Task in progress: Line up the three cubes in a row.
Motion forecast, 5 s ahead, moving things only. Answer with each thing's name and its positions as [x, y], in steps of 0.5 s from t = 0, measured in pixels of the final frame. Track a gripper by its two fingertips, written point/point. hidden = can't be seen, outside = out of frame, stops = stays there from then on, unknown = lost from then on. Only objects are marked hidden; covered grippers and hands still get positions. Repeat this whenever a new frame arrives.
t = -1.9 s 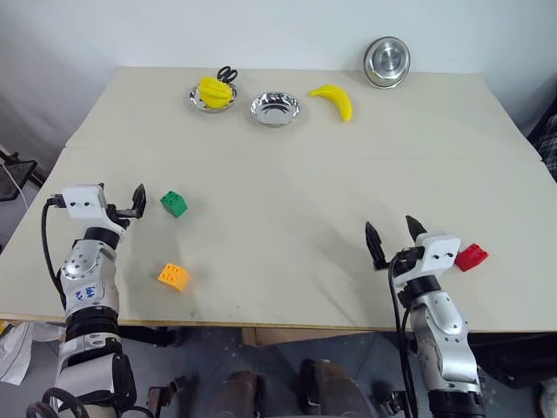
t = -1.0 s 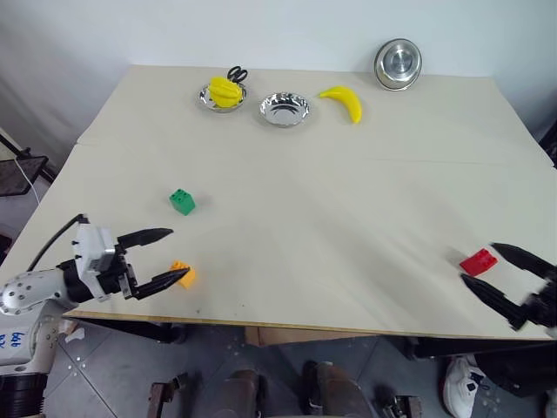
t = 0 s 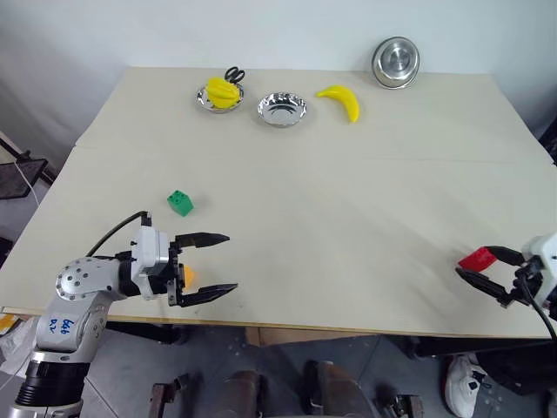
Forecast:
red toy block: [478, 260] [466, 253] [395, 238] [365, 234] [366, 237] [370, 239] stops
green toy block: [180, 203] [178, 204] [175, 204] [174, 204] [175, 204] [179, 203] [178, 203] [176, 204] [177, 203] [181, 201] [250, 217]
left gripper: [230, 238]/[238, 285] [230, 239]/[240, 286] [217, 241]/[231, 286] [209, 240]/[225, 285] [173, 260]/[193, 298] [86, 313]/[121, 333] [95, 280]/[129, 297] [137, 211]/[166, 230] [161, 188]/[184, 203] [173, 193]/[191, 202] [247, 207]/[257, 221]
right gripper: [483, 247]/[455, 269] [442, 244]/[435, 257] [373, 234]/[373, 249] [345, 229]/[347, 248] [357, 224]/[360, 255] [392, 221]/[393, 261] [409, 223]/[408, 265] [414, 219]/[411, 262] [416, 219]/[409, 263] [423, 230]/[413, 273] [445, 245]/[432, 287]

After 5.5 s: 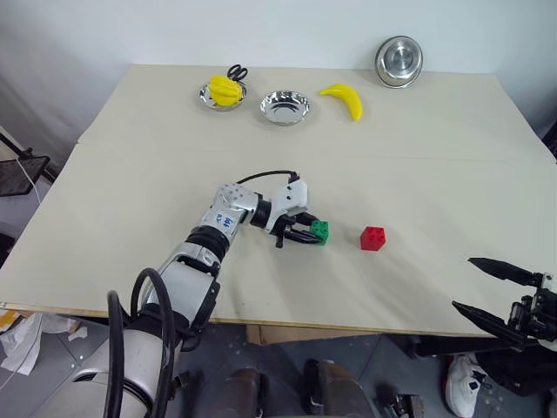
orange toy block: hidden hidden [174, 276] [179, 274] [181, 273] [179, 274] [188, 262] [240, 237] [271, 231] stops
left gripper: [320, 220]/[323, 240] [301, 210]/[302, 237] [275, 196]/[274, 233] [147, 213]/[168, 246] [110, 264]/[142, 291] [148, 271]/[177, 289] [185, 255]/[205, 267] [241, 231]/[250, 247] [272, 224]/[276, 244] [271, 223]/[273, 247] [271, 219]/[272, 249]
right gripper: [467, 259]/[452, 302] [449, 253]/[436, 295] [427, 245]/[419, 288] [391, 231]/[389, 275] [370, 234]/[374, 282] [378, 242]/[383, 290] [399, 249]/[399, 296] [426, 263]/[422, 310] [439, 273]/[432, 322] [438, 272]/[429, 320] [437, 269]/[428, 318]

